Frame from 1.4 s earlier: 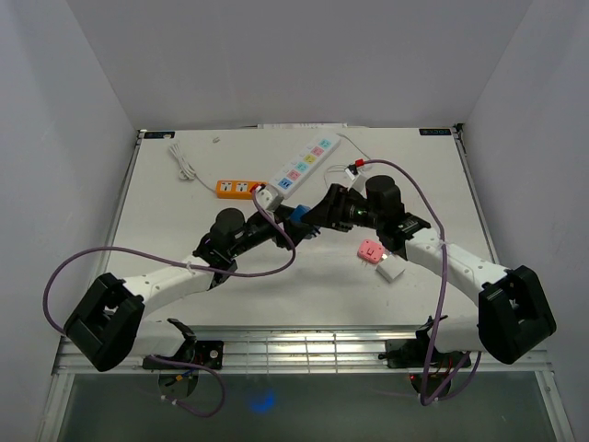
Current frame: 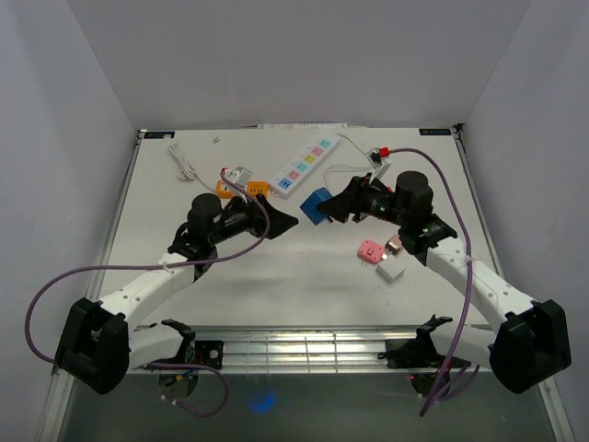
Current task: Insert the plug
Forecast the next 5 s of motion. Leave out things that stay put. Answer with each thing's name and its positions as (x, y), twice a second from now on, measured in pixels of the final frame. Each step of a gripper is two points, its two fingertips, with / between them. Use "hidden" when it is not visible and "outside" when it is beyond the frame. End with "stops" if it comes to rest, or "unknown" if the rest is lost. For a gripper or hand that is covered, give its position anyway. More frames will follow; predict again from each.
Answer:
blue cube plug: (317, 206) (313, 203) (310, 203) (310, 203) (309, 203) (309, 207) (302, 208) (274, 188) (263, 176) (261, 165) (270, 155)
robot's left gripper: (281, 214)/(297, 219) (293, 196)/(302, 203) (297, 198)/(303, 204) (301, 199)/(304, 204) (304, 202)/(306, 207) (303, 203)/(306, 210) (295, 206)/(302, 214) (254, 189)/(273, 185) (237, 183)/(256, 176) (249, 165)/(268, 157) (259, 154)/(277, 145)
robot's right gripper: (318, 205)/(329, 201) (313, 203)/(319, 196) (312, 202)/(315, 194) (312, 201)/(314, 193) (311, 203)/(313, 195) (311, 206)/(314, 195) (315, 198)/(323, 187) (325, 196)/(343, 187) (328, 199)/(350, 192) (332, 199)/(356, 195) (337, 193)/(363, 192)

